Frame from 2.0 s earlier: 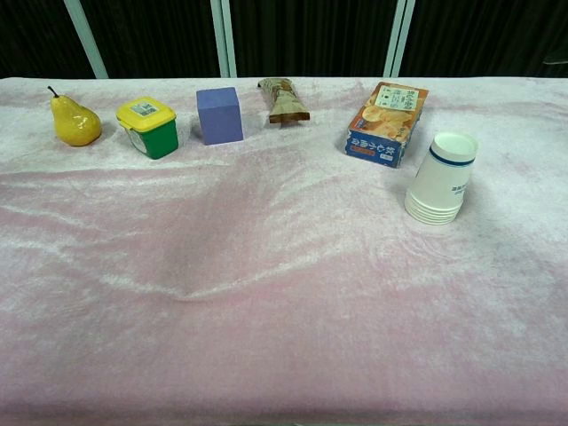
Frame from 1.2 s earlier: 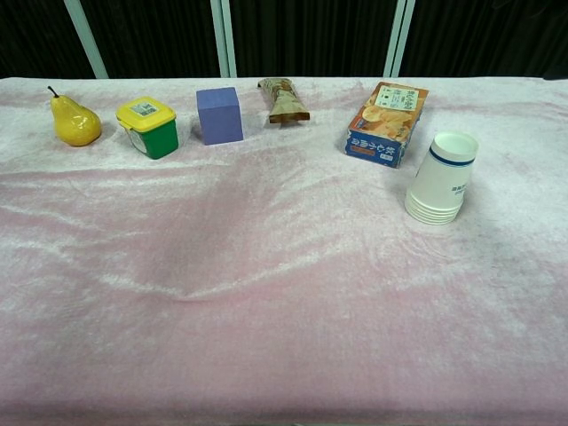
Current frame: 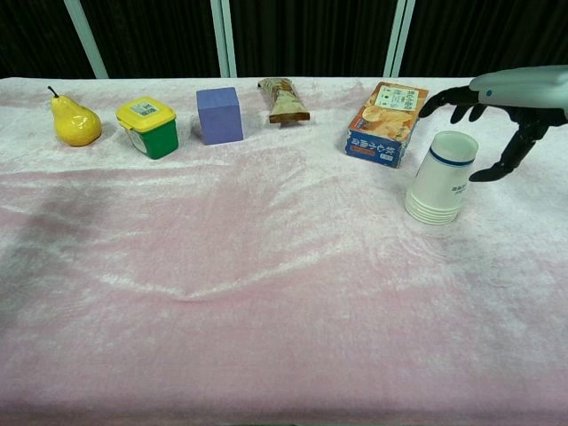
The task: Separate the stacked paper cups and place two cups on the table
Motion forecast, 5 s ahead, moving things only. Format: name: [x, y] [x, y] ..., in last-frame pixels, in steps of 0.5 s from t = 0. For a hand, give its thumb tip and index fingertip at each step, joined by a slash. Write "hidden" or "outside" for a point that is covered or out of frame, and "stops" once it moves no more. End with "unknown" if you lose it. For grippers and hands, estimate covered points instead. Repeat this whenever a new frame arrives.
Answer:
white paper cup stack with blue stripe: [443, 175] [443, 175] [443, 175] [441, 173] [451, 112] [450, 24] [404, 0] [353, 0] [330, 0] stops
white paper cup stack with blue stripe: [438, 184] [438, 184] [438, 184] [437, 182] [444, 123] [432, 35] [387, 0] [335, 0] [311, 0] stops
right robot hand: [470, 179]/[419, 116] [459, 198]/[411, 139] [454, 196]/[416, 153] [444, 189]/[418, 159] [453, 122]/[434, 92] [453, 11]/[439, 0] outside outside outside outside outside

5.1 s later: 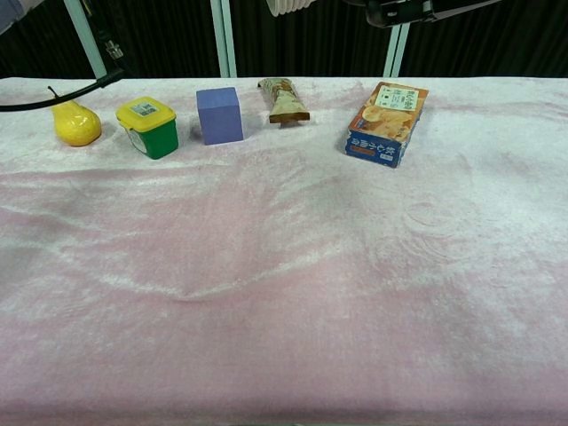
white paper cup stack with blue stripe: [328, 0] [328, 0] [332, 0] [351, 0] [385, 8] [445, 57] [443, 129] [412, 178] [403, 191] [404, 203] [407, 214]
white paper cup stack with blue stripe: [309, 0] [307, 0] [304, 0] [284, 0] [224, 11] [104, 69] [36, 129] [37, 159] [52, 173] [60, 172] [59, 171]
left robot hand: outside outside outside outside outside [82, 34]/[104, 26] [32, 97]/[46, 100] [41, 126]/[50, 131] [58, 146]/[70, 144] [56, 155]/[80, 121] [53, 148]/[88, 87]
right robot hand: outside outside outside outside outside [450, 45]/[442, 20] [444, 144]/[423, 112] [413, 199]/[392, 163] [404, 211]/[383, 174] [409, 221]/[377, 173] [463, 200]/[419, 121]

